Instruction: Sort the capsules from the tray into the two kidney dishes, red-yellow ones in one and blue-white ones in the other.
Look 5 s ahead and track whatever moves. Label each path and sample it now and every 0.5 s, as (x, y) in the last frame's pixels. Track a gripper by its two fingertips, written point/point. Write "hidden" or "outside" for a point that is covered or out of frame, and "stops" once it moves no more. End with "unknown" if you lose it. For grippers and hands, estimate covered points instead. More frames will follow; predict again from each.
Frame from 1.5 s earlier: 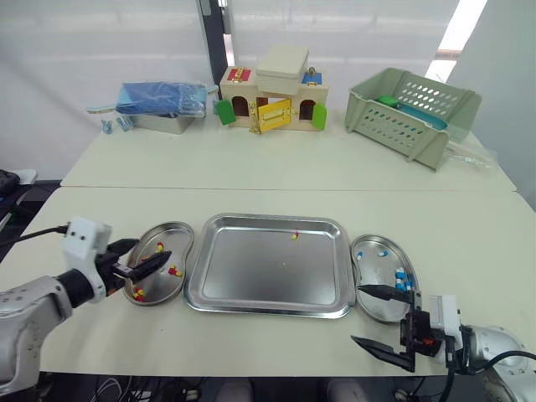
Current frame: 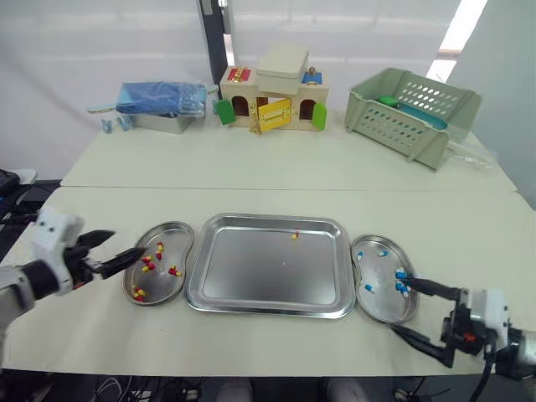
red-yellow capsule: (295, 235) (295, 235) (295, 235) (295, 236) (296, 236) (297, 236) (295, 235) (285, 233) (240, 239) (186, 247) (185, 250)
left gripper: (116, 232)/(147, 248) (227, 219)/(258, 235) (268, 228)/(297, 240) (280, 234)/(306, 242) (285, 235)/(306, 241) (290, 236)/(306, 240) (292, 234)/(298, 236) (282, 231)/(288, 235) (236, 237)/(242, 241) (182, 245)/(188, 248) (142, 250)/(178, 246)
right gripper: (399, 280)/(389, 326) (376, 288)/(359, 328) (376, 296)/(354, 335) (378, 299)/(354, 338) (377, 298)/(353, 336) (375, 297)/(351, 335) (373, 295)/(352, 336) (370, 293)/(353, 337) (365, 296)/(352, 343) (360, 301)/(351, 350) (358, 302)/(349, 351)

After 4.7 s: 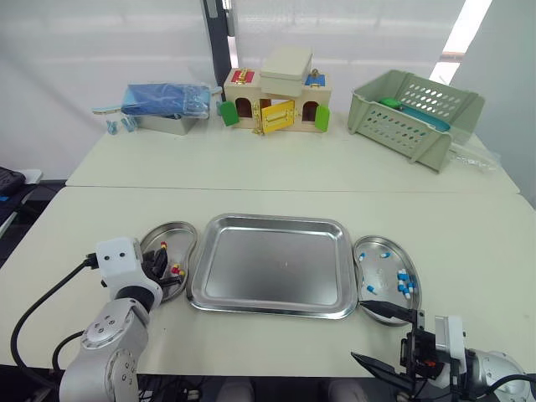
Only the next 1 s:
red-yellow capsule: (164, 250) (188, 244) (187, 243)
left gripper: (161, 249)/(167, 251) (141, 245)/(184, 249) (71, 245)/(104, 270)
right gripper: (358, 302)/(350, 353) (368, 292)/(357, 338) (441, 243)/(429, 279)

